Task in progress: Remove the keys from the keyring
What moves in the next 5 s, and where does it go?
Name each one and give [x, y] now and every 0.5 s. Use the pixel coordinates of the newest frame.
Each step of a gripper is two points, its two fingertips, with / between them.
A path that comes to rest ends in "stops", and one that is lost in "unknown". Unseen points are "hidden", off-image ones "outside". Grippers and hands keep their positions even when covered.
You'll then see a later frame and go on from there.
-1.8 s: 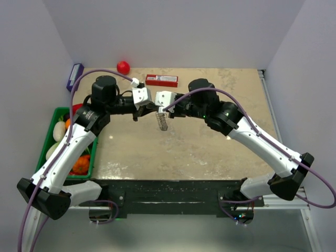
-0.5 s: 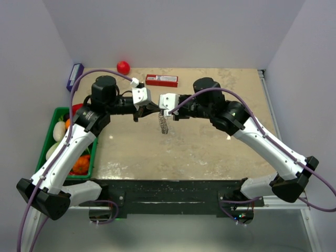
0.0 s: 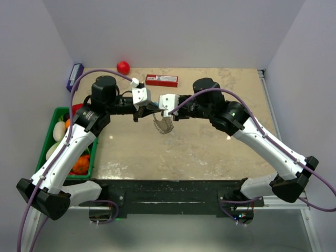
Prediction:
metal keyring plate with blue handle: [163, 119] [162, 121] [163, 120] [163, 120] [162, 120] [162, 120] [163, 119] [163, 122] [164, 128] [164, 131] [163, 132]
robot's left gripper: [161, 109]/[161, 109] [162, 111]/[162, 111] [161, 110]/[161, 110] [161, 110]/[161, 110] [161, 110]/[161, 110] [161, 110]/[161, 110] [161, 109]/[161, 109] [161, 111]/[161, 111] [161, 115]/[161, 115] [160, 118]/[160, 118] [160, 120]/[160, 120]
robot's right gripper: [167, 105]/[167, 105] [167, 106]/[167, 106] [167, 106]/[167, 106] [167, 106]/[167, 106] [167, 105]/[167, 105] [168, 106]/[168, 105] [168, 104]/[168, 104] [168, 106]/[168, 106] [167, 109]/[167, 108] [169, 112]/[169, 105] [169, 116]/[168, 112]

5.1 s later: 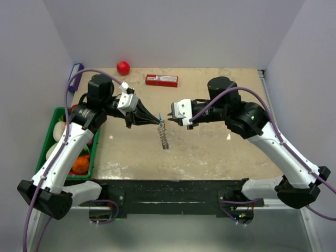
metal keyring plate with blue handle: [163, 132] [161, 132] [160, 133] [162, 133] [163, 128] [164, 124] [161, 119] [162, 119] stops
robot's left gripper: [159, 121]/[159, 121] [159, 124]/[159, 124] [158, 124]/[158, 124] [158, 124]/[158, 124] [159, 120]/[158, 123] [160, 109]/[159, 117] [160, 106]/[161, 111] [161, 107]/[162, 111] [161, 107]/[162, 111] [162, 108]/[162, 111] [162, 111]/[162, 111]
robot's right gripper: [168, 117]/[168, 114] [165, 123]/[164, 119] [164, 126]/[163, 121] [163, 124]/[162, 121] [163, 121]/[163, 121] [165, 115]/[165, 115] [163, 111]/[163, 110] [166, 107]/[166, 106] [165, 108]/[165, 108] stops

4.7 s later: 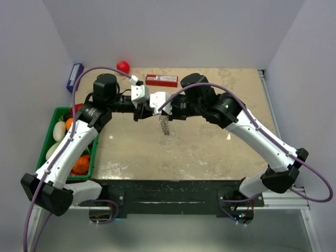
metal keyring plate with blue handle: [164, 120] [164, 121] [162, 124] [160, 127] [159, 128] [159, 127] [159, 127] [158, 126] [157, 125] [159, 126] [161, 127]
robot's left gripper: [162, 109]/[162, 112] [162, 111]/[162, 111] [162, 112]/[162, 112] [160, 115]/[160, 115] stops
robot's right gripper: [164, 110]/[164, 110] [164, 109]/[164, 109] [164, 112]/[164, 106] [170, 113]/[171, 105] [164, 119]/[164, 115] [164, 117]/[164, 117] [163, 117]/[163, 117] [162, 117]/[162, 117] [162, 118]/[162, 114] [166, 117]/[166, 112] [163, 116]/[163, 113]

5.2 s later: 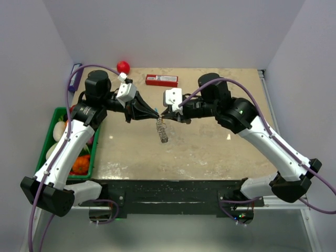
metal keyring plate with blue handle: [161, 127] [161, 127] [160, 127] [160, 129] [174, 149] [191, 168] [192, 169] [192, 169] [192, 168] [191, 166] [185, 155]
key with yellow tag: [162, 121] [162, 121] [161, 121] [161, 122] [179, 141] [204, 182] [205, 184] [205, 184] [205, 183] [206, 179] [203, 168]
robot's left gripper: [159, 115]/[159, 115] [159, 116]/[159, 116] [158, 116]/[158, 116] [159, 113]/[158, 117] [159, 109]/[159, 114] [161, 110]/[162, 115] [166, 118]/[166, 123] [155, 110]/[156, 116] stops
robot's right gripper: [162, 116]/[162, 113] [162, 115]/[162, 114] [162, 116]/[162, 115] [162, 115]/[162, 115] [163, 111]/[163, 111] [182, 117]/[182, 116] [201, 153]/[201, 143] [198, 156]/[197, 147] [194, 159]/[194, 152] [191, 155]/[191, 155] [186, 146]/[186, 146]

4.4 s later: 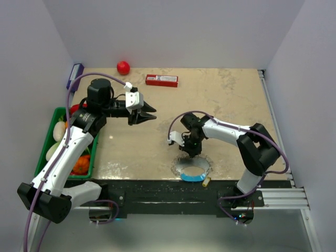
metal keyring plate with blue handle: [192, 167] [186, 157] [181, 145] [175, 122] [175, 110] [176, 102] [175, 101] [173, 100] [163, 105] [160, 102] [157, 98]
key with yellow tag: [206, 181] [203, 170] [196, 154] [186, 134] [183, 124] [185, 119] [185, 117] [191, 106] [148, 120] [156, 122] [163, 124]
robot's left gripper: [156, 111]/[156, 116] [156, 112]/[156, 116] [156, 113]/[156, 117] [155, 107]/[156, 113] [155, 102]/[157, 114] [152, 96]/[157, 111] [165, 105]/[167, 119] [167, 110]/[167, 115] [161, 103]/[162, 107] [158, 97]/[159, 99] [154, 93]/[156, 94]
robot's right gripper: [192, 156]/[192, 156] [187, 149]/[187, 149] [182, 135]/[182, 134] [177, 112]/[177, 112] [178, 97]/[178, 97] [186, 85]/[186, 85] [181, 87]/[181, 87] [181, 86]/[181, 85] [185, 104]/[189, 96] [188, 116]/[191, 104] [175, 123]/[176, 112]

